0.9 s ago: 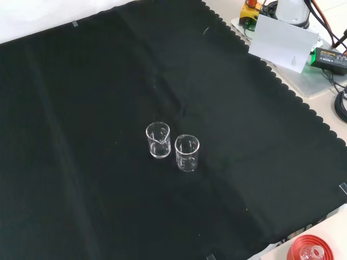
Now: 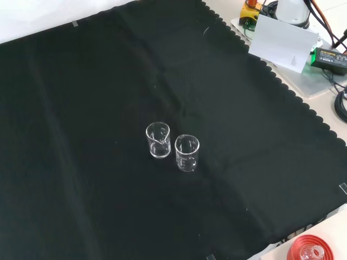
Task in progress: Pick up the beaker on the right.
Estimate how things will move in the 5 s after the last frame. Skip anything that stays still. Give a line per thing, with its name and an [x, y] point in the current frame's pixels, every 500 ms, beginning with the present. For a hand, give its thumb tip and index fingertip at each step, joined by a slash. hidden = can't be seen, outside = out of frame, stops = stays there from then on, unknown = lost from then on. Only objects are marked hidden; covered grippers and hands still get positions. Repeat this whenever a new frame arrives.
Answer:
white and black robot hand: outside outside outside outside [152, 44]/[121, 43] [153, 64]/[121, 64] [155, 84]/[120, 85] [160, 96]/[125, 101] [165, 105]/[128, 112] [166, 110]/[128, 118] [168, 113]/[129, 123]

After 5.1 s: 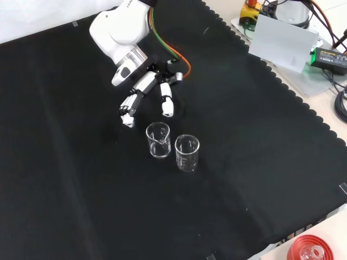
white and black robot hand: [168, 114]/[130, 124] [171, 120]/[133, 131] [172, 124]/[134, 135] [173, 127]/[136, 139] [175, 130]/[137, 141] [175, 133]/[139, 144] [175, 135]/[140, 146] [176, 136]/[143, 148] [176, 136]/[146, 149] [175, 137]/[147, 149] [174, 138]/[148, 149]

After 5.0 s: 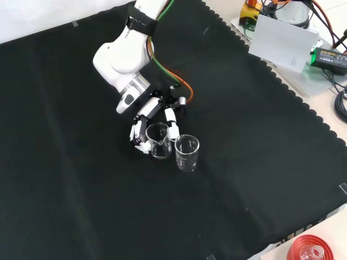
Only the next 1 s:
clear glass beaker: [159, 141] [154, 132] [150, 124]
white and black robot hand: [174, 138]/[148, 149] [170, 131]/[143, 140] [165, 123]/[138, 131]

